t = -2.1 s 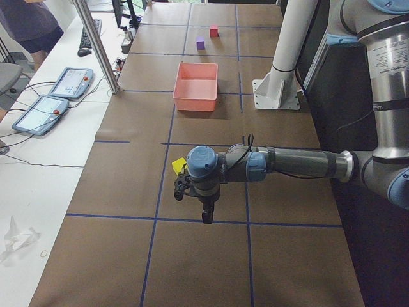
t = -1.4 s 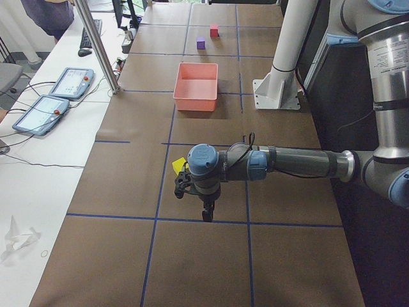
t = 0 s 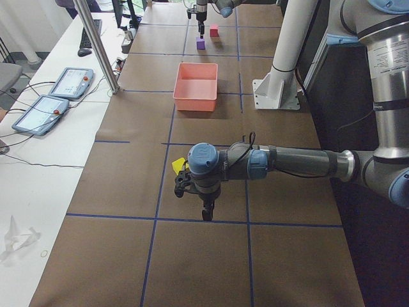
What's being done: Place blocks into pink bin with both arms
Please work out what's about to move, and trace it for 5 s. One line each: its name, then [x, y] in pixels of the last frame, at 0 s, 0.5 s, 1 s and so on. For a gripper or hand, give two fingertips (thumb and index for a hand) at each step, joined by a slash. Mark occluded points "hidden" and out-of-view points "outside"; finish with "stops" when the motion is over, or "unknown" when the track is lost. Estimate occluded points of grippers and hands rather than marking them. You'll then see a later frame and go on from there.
purple block: [201, 43] [201, 43] [199, 43] [197, 46] [202, 56] [206, 66] [207, 76] [208, 81] stops
robot's left gripper: [210, 216]/[214, 194] [210, 217]/[214, 194] [211, 217]/[214, 194] [210, 215]/[213, 193] [200, 207]/[205, 185] [184, 193]/[192, 173] [180, 182]/[189, 164] [181, 178]/[186, 160] [185, 173]/[181, 157] stops
robot's right gripper: [202, 39]/[201, 33] [203, 45]/[201, 39] [202, 48]/[201, 42] [195, 48]/[195, 45] [195, 53]/[196, 49] [205, 70]/[207, 65] [208, 75]/[211, 67] [199, 65]/[201, 57] [190, 50]/[190, 43] [185, 37]/[184, 30] [185, 35]/[184, 28]

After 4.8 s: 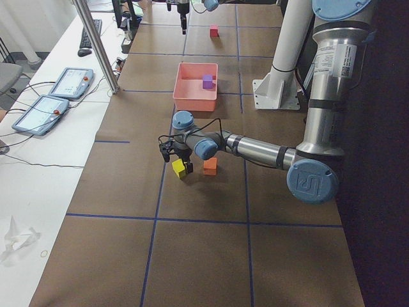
yellow block: [181, 168] [182, 168] [182, 169] [182, 165] [180, 158] [177, 126] [175, 97] [181, 94] [187, 92] stops
robot's left gripper: [188, 173]/[181, 159] [186, 174]/[180, 160] [186, 175]/[179, 161] [186, 179]/[181, 165] [183, 168]/[180, 159] [175, 136]/[173, 126] [175, 102]/[175, 93] [188, 89]/[188, 80] [192, 88]/[192, 76] stops
robot's right gripper: [185, 35]/[184, 28] [185, 34]/[183, 28] [185, 34]/[183, 27] [185, 34]/[184, 27] [185, 34]/[184, 27] [191, 30]/[189, 23] [199, 21]/[196, 15] [210, 19]/[208, 14] [215, 21]/[214, 15] [214, 27]/[214, 21] [216, 32]/[216, 26]

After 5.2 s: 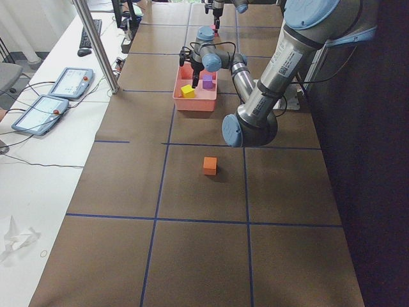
red block: [213, 31] hidden hidden hidden [197, 51] [198, 62] [198, 75] [198, 86] stops
robot's left gripper: [193, 88]/[194, 77] [194, 89]/[195, 77] [196, 96]/[199, 85] [191, 111]/[199, 100] [189, 139]/[199, 127] [197, 154]/[204, 139] [202, 159]/[205, 143] [206, 163]/[208, 147] [209, 170]/[211, 155] [211, 176]/[213, 161] [210, 176]/[212, 164]
robot's right gripper: [217, 33]/[216, 27] [215, 34]/[214, 30] [209, 35]/[208, 31] [200, 35]/[201, 31] [199, 52]/[201, 47] [203, 68]/[205, 63] [201, 68]/[203, 60] [199, 63]/[201, 56] [201, 61]/[203, 54] stops

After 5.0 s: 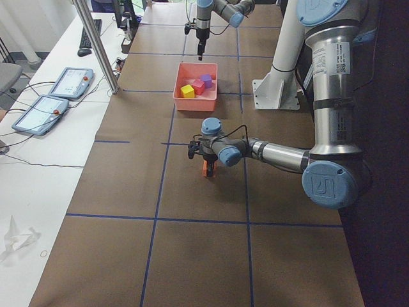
orange block: [209, 168] [206, 147] [202, 123] [200, 91] [198, 82] [197, 90] [196, 97] stops
person's hand: outside outside outside [53, 24]/[55, 28] [47, 21]/[49, 25] [36, 16]/[38, 20] [27, 12]/[28, 17] [27, 19]/[26, 23] [30, 19]/[29, 23] [39, 11]/[38, 15] [44, 5]/[44, 10]
robot's left gripper: [210, 176]/[212, 164] [208, 162]/[210, 152] [201, 128]/[203, 119] [199, 93]/[200, 85] [201, 84]/[201, 74] [194, 93]/[198, 82] [173, 118]/[182, 106] [164, 168]/[175, 151] [183, 207]/[190, 186] [191, 217]/[197, 195] [193, 220]/[199, 197]
robot's right gripper: [201, 61]/[203, 53] [201, 59]/[203, 52] [199, 52]/[200, 45] [195, 38]/[194, 31] [195, 24]/[192, 17] [201, 9]/[197, 3] outside outside stops

